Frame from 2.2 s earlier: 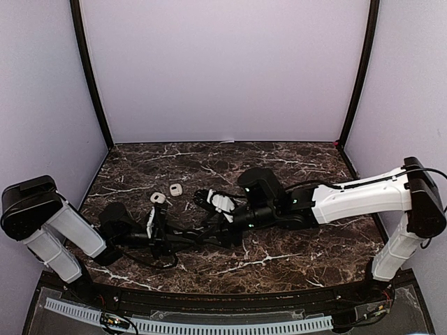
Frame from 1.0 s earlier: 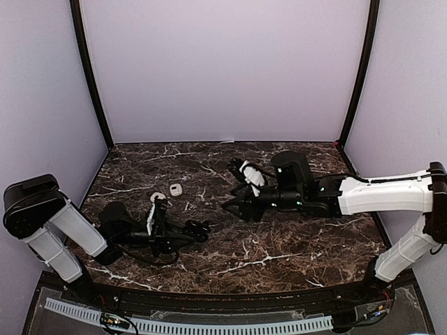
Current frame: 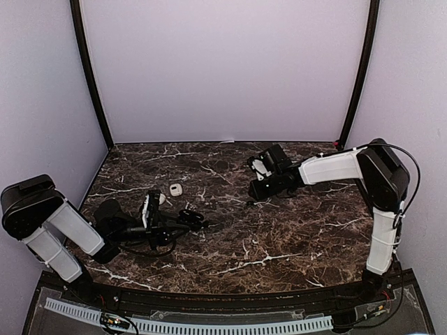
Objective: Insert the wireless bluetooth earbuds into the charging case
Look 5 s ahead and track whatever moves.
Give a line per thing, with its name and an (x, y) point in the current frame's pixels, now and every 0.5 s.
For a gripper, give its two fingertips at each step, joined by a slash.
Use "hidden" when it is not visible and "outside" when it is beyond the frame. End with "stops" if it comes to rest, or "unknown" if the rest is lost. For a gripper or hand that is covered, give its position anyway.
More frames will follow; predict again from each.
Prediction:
black charging case: (191, 219) (191, 219) (191, 220) (191, 221) (192, 222) (191, 226) (191, 235) (191, 241) stops
black earbud: (250, 203) (250, 203) (250, 204) (249, 205) (248, 206) (240, 208) (219, 217) (199, 231) (191, 240) stops
left gripper: (190, 229)/(186, 219) (190, 229)/(186, 219) (190, 230)/(186, 220) (190, 231)/(186, 221) (190, 232)/(186, 222) (189, 236)/(185, 226) (188, 245)/(184, 234) (189, 250)/(184, 240) stops
right gripper: (254, 201)/(249, 195) (250, 206)/(248, 200) (249, 207)/(247, 203) (249, 208)/(247, 204) (248, 208)/(246, 205) (240, 209)/(239, 206) (219, 218)/(218, 215) (199, 233)/(198, 229) (191, 242)/(190, 238) stops

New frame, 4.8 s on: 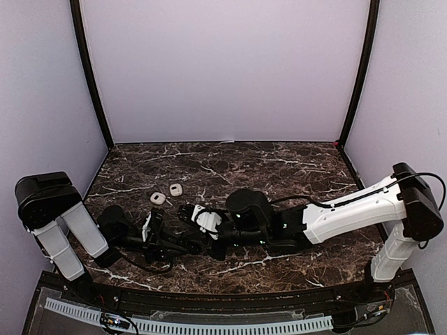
black charging case: (191, 243) (191, 243) (191, 242) (184, 225) (168, 204) (160, 196) (162, 199) (164, 202) stops
black earbud: (189, 241) (189, 241) (189, 241) (184, 228) hidden hidden hidden hidden hidden hidden hidden
black earbud: hidden hidden (207, 224) (207, 224) (207, 224) (207, 224) hidden hidden (217, 219) stops
left gripper: (188, 251)/(184, 241) (188, 251)/(184, 241) (188, 250)/(184, 240) (184, 234)/(178, 224) (170, 213)/(161, 206) (164, 205)/(154, 198) (165, 207)/(155, 201) (167, 209)/(157, 203) stops
right gripper: (189, 242)/(188, 239) (187, 243)/(186, 239) (192, 240)/(191, 235) (205, 224)/(204, 219) (206, 227)/(202, 219) (206, 232)/(200, 222) (212, 238)/(205, 225) (227, 230)/(220, 219) (230, 223)/(223, 213) (226, 224)/(220, 216) (225, 224)/(220, 215)

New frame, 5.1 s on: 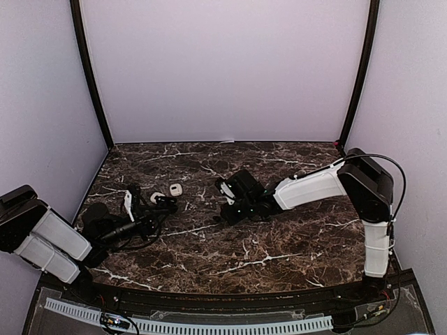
black charging case: (166, 203) (167, 203) (167, 203) (168, 204) (171, 209) (179, 225) (184, 218) (194, 207) (206, 209) (215, 202) (219, 208)
black earbud: (217, 219) (217, 219) (216, 220) (216, 220) (218, 216) (217, 215) (223, 212) (231, 209) (233, 213) (234, 217) (230, 216)
left gripper: (169, 211)/(159, 204) (170, 211)/(160, 204) (170, 211)/(160, 204) (170, 211)/(161, 204) (173, 217)/(165, 209) (179, 234)/(173, 224) (186, 226)/(179, 217) (196, 214)/(190, 206) (207, 214)/(202, 207) (216, 207)/(212, 200) (220, 213)/(216, 205)
right gripper: (225, 223)/(220, 214) (219, 222)/(216, 216) (217, 222)/(215, 217) (215, 223)/(213, 219) (217, 218)/(215, 214) (218, 215)/(217, 211) (223, 213)/(222, 208) (232, 211)/(231, 207) (235, 215)/(234, 211) (236, 218)/(235, 214) (232, 217)/(231, 213)

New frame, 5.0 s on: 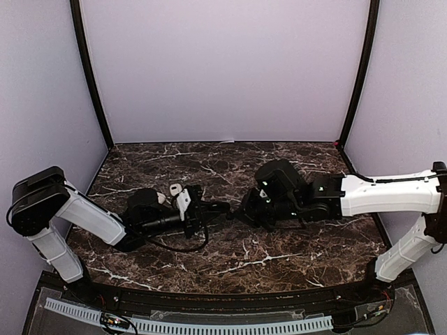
black charging case: (219, 208) (220, 210) (224, 221) (224, 223) (219, 228) (219, 231) (219, 233) (216, 231) (207, 227) (200, 226) (197, 228)
black earbud: (230, 216) (229, 215) (239, 245) (239, 252) stops
left gripper: (220, 213)/(217, 205) (222, 215)/(218, 206) (224, 227)/(222, 217) (223, 229)/(221, 219) (217, 235)/(214, 224) (216, 238)/(213, 227) (215, 242)/(212, 230) (212, 240)/(209, 228) (203, 236)/(199, 225) (196, 235)/(193, 224) (194, 237)/(190, 226)
right gripper: (232, 217)/(231, 213) (232, 216)/(232, 212) (235, 210)/(235, 206) (237, 211)/(240, 204) (235, 231)/(246, 212) (218, 226)/(227, 207) (227, 216)/(238, 200) (235, 222)/(242, 209) (246, 238)/(245, 232) (245, 247)/(239, 240) (244, 252)/(236, 244)

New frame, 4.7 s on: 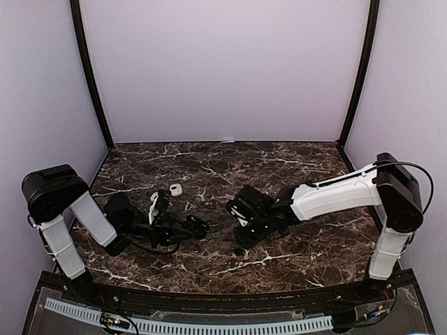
black charging case: (197, 227) (197, 229) (196, 231) (196, 231) (196, 232) (196, 232) (196, 232) (196, 234) (195, 237) (193, 240) (193, 240)
black earbud: (239, 252) (239, 253) (239, 254) (239, 255) (239, 256) (239, 257) (238, 257) (231, 247) (217, 239) (205, 240) (198, 241)
left gripper: (194, 236)/(191, 225) (193, 238)/(190, 227) (193, 240)/(189, 228) (193, 240)/(189, 229) (193, 240)/(189, 229) (193, 240)/(189, 229) (193, 240)/(189, 229) (192, 242)/(189, 231) (191, 245)/(188, 234) (189, 248)/(186, 237) (189, 248)/(186, 237)
right gripper: (243, 249)/(236, 241) (244, 253)/(237, 246) (244, 257)/(237, 249) (244, 258)/(237, 252) (243, 259)/(237, 254) (241, 261)/(235, 255) (240, 260)/(235, 256) (231, 249)/(228, 246) (217, 240)/(215, 237) (205, 241)/(203, 237) (198, 242)/(197, 239)

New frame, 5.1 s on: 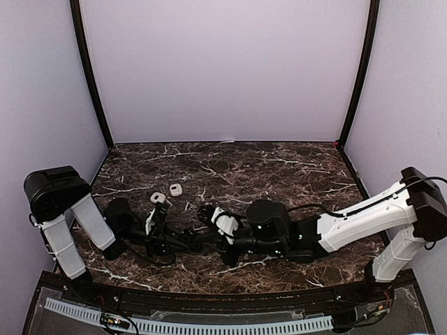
black charging case: (193, 240) (193, 240) (194, 240) (196, 237) (204, 219) (213, 204) (218, 202) (224, 200) stops
left gripper: (189, 248)/(186, 237) (189, 248)/(186, 237) (189, 248)/(186, 237) (191, 245)/(188, 234) (202, 226)/(199, 216) (209, 209)/(206, 200) (198, 197)/(196, 188) (187, 185)/(187, 176) (156, 187)/(154, 177) (127, 196)/(124, 185) (124, 198)/(120, 188)
right gripper: (197, 242)/(196, 239) (195, 245)/(194, 241) (202, 235)/(202, 231) (205, 224)/(206, 220) (241, 210)/(240, 205) (273, 198)/(272, 191) (292, 196)/(291, 184) (310, 194)/(310, 177) (328, 194)/(330, 176) (336, 195)/(338, 178) (333, 193)/(335, 179)

